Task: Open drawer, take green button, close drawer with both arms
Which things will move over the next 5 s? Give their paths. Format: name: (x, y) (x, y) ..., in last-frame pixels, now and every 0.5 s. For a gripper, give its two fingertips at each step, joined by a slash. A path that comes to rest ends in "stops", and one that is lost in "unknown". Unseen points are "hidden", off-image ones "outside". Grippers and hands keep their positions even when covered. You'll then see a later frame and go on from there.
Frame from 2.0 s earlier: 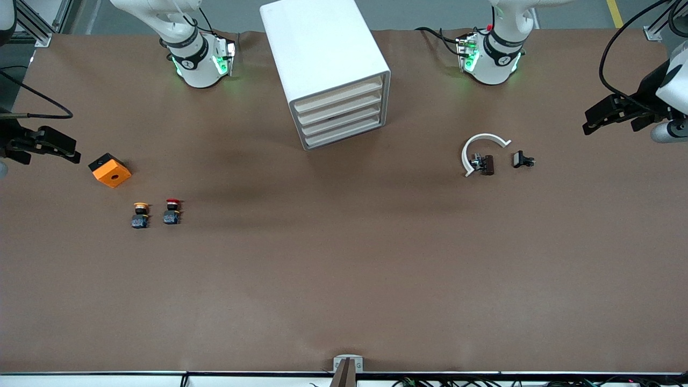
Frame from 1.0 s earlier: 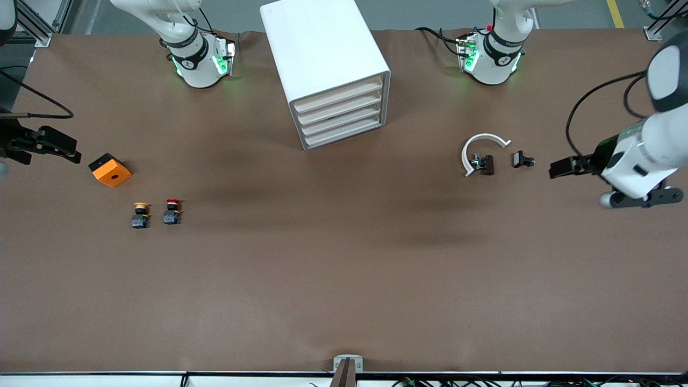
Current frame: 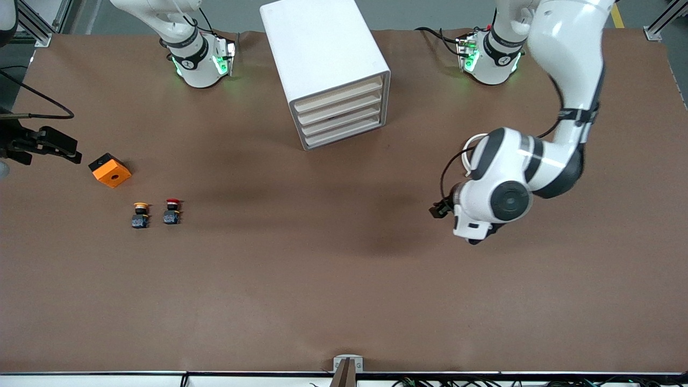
white bottom drawer: (331, 103) (331, 103) (331, 103) (331, 103) (331, 103) (331, 103) (331, 103) (331, 103) (335, 113) (340, 124) (345, 135)
robot's left gripper: (437, 206)/(463, 188) (411, 210)/(424, 183) (384, 185)/(389, 158) (358, 157)/(361, 130) (345, 147)/(345, 123) (344, 142)/(342, 124) (340, 129)/(339, 115) (340, 123)/(340, 120) (345, 137)/(344, 134) (351, 159)/(350, 156) (357, 173)/(356, 167)
robot's right gripper: (32, 160)/(78, 159) (32, 160)/(78, 159) (32, 160)/(78, 159) (33, 160)/(79, 159) (51, 162)/(97, 159) (105, 173)/(148, 171) (147, 180)/(189, 179) (215, 153)/(253, 163) (274, 139)/(305, 157) (289, 146)/(314, 169) (307, 145)/(330, 167)

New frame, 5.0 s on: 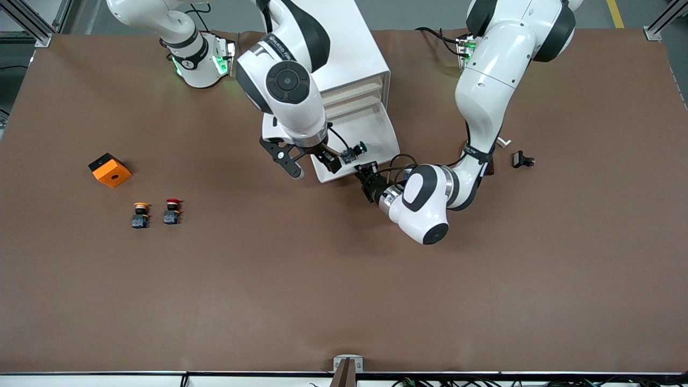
white bottom drawer: (345, 135) (345, 135) (345, 135) (345, 135) (345, 135) (345, 135) (345, 135) (345, 135) (345, 135) (339, 121) (331, 103)
green push button: (354, 153) (354, 153) (354, 153) (354, 153) (354, 153) (354, 152) (342, 151) (264, 153) (224, 186) (201, 211) (198, 216)
robot's left gripper: (357, 173)/(356, 167) (363, 195)/(361, 171) (396, 222)/(396, 193) (430, 241)/(442, 210) (460, 244)/(482, 218) (463, 242)/(490, 220) (445, 237)/(473, 218) (396, 228)/(423, 215) (362, 189)/(388, 182) (344, 165)/(370, 159) (336, 143)/(362, 139)
robot's right gripper: (307, 145)/(330, 167) (319, 142)/(341, 164) (328, 142)/(348, 163) (339, 139)/(358, 159) (335, 145)/(353, 165) (343, 153)/(352, 162) (338, 153)/(346, 163) (244, 162)/(258, 169) (206, 199)/(220, 200) (193, 221)/(205, 220) (189, 224)/(202, 223)

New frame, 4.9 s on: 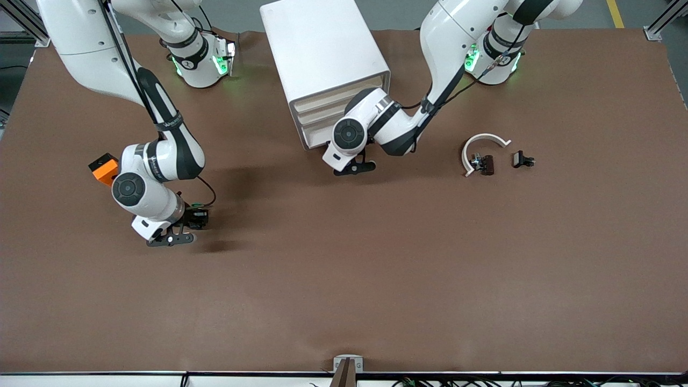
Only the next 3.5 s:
robot's left gripper: (337, 146)/(363, 141) (334, 137)/(360, 133) (357, 184)/(384, 175) (437, 244)/(467, 233) (526, 245)/(562, 233) (581, 184)/(624, 174) (582, 127)/(627, 121) (576, 116)/(619, 111)
robot's right gripper: (189, 224)/(202, 223) (183, 223)/(202, 221) (143, 204)/(175, 202) (84, 167)/(124, 167) (46, 151)/(90, 153) (31, 146)/(77, 147) stops

